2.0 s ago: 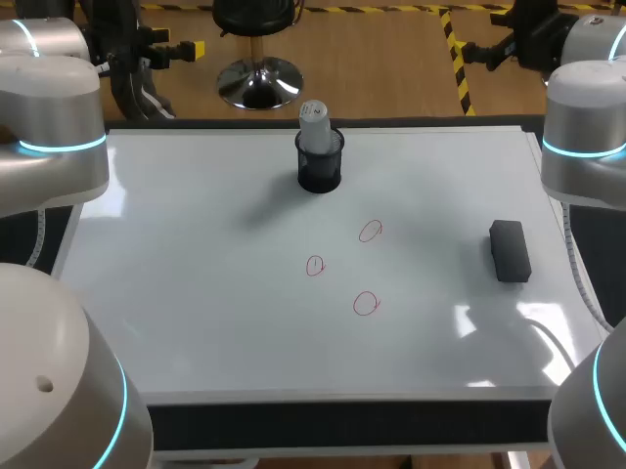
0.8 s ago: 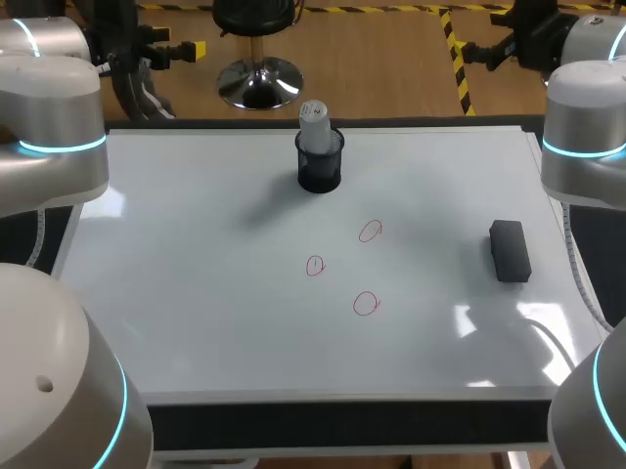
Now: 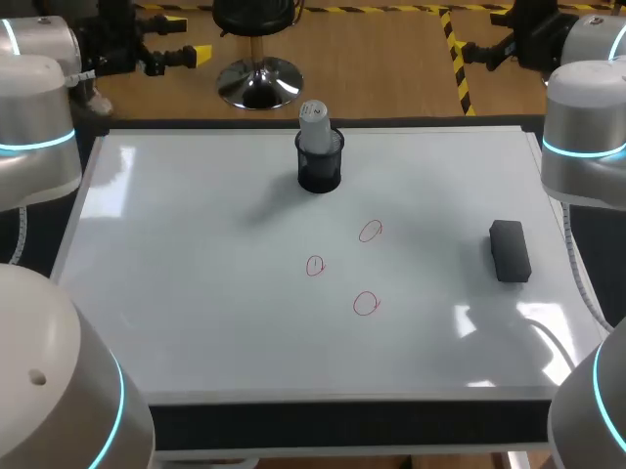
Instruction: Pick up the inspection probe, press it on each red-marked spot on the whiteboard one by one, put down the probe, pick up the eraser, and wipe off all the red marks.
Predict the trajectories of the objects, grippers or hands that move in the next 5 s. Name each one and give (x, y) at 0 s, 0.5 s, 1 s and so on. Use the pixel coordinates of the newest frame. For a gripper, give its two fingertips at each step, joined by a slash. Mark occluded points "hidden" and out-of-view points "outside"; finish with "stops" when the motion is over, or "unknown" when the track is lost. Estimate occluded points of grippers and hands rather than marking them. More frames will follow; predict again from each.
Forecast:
robot's left gripper: (187, 23)/(209, 46) (200, 18)/(211, 51) (209, 24)/(210, 63) (219, 35)/(210, 74) (240, 56)/(225, 96) (260, 67)/(245, 107) (275, 71)/(262, 112) (282, 79)/(269, 120) (293, 92)/(279, 132) (309, 99)/(296, 138) (321, 102)/(309, 139)

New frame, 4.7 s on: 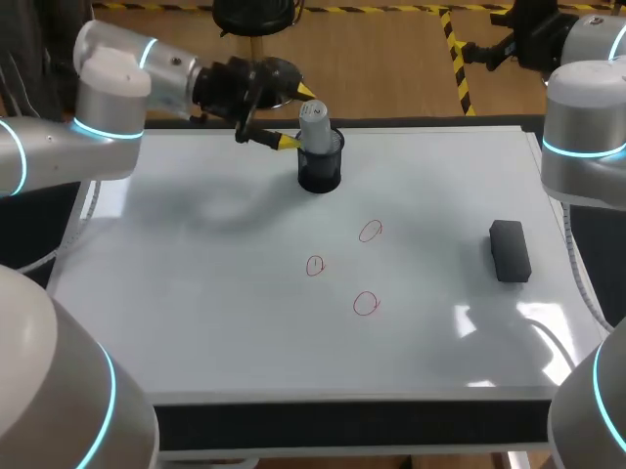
gray cylindrical inspection probe: (317, 143) (317, 143) (318, 142) (321, 139) (315, 136) (311, 124) (309, 107) (308, 89) (306, 75) stops
robot's left gripper: (315, 100)/(302, 138) (323, 106)/(310, 142) (329, 108)/(316, 143) (333, 110)/(323, 135) (324, 111)/(317, 130) (321, 99)/(313, 116) (323, 77)/(314, 93) (321, 56)/(311, 75) (315, 48)/(306, 65) stops

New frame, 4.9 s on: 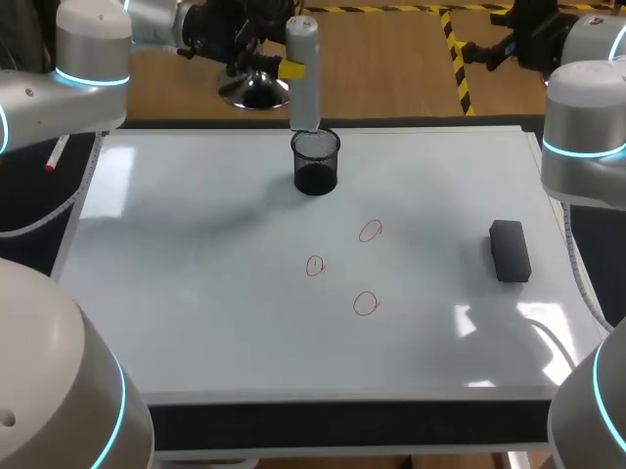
gray cylindrical inspection probe: (303, 73) (299, 92) (295, 111) (293, 133) (289, 156) (284, 176) (297, 187) (308, 198) (314, 205) (313, 215) (306, 223)
robot's left gripper: (315, 48)/(305, 66) (318, 57)/(307, 75) (308, 77)/(297, 96) (306, 105)/(296, 126) (301, 128)/(293, 149) (295, 148)/(290, 170) (307, 161)/(301, 184) (322, 175)/(315, 198) (326, 178)/(318, 201) (324, 190)/(316, 212) (315, 199)/(308, 220)

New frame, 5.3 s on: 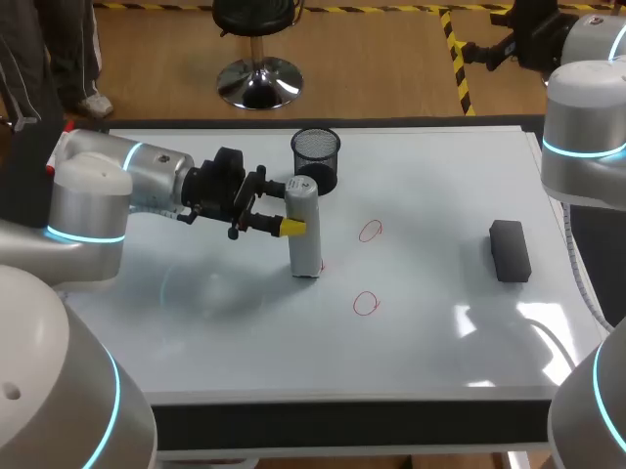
robot's right gripper: (454, 44)/(486, 19) (454, 44)/(486, 19) (454, 44)/(486, 19) (454, 44)/(486, 19) (454, 44)/(486, 19) (450, 42)/(480, 13) (473, 37)/(504, 12) (487, 37)/(518, 12) (486, 37)/(517, 12) (492, 39)/(526, 17) (495, 52)/(535, 34)

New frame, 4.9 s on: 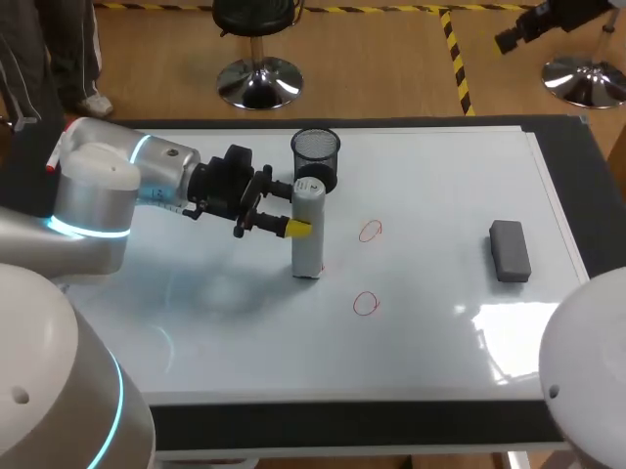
robot's right gripper: (494, 51)/(534, 32) (508, 62)/(553, 45) (523, 85)/(572, 73) (536, 116)/(590, 106) (529, 134)/(584, 131) (523, 158)/(580, 155) (523, 161)/(579, 158) (523, 161)/(579, 158) (521, 168)/(575, 167) (512, 185)/(567, 187) (502, 200)/(554, 202)

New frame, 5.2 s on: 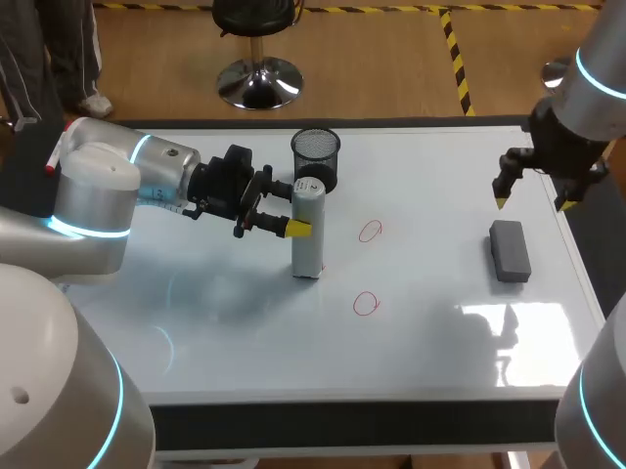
robot's right gripper: (500, 206)/(551, 209) (495, 214)/(545, 217) (496, 225)/(544, 229) (491, 237)/(537, 241) (481, 249)/(527, 251) (480, 253)/(527, 256) (486, 256)/(533, 261) (483, 257)/(530, 261) (490, 257)/(515, 259) (490, 251)/(516, 253) (492, 250)/(518, 252)

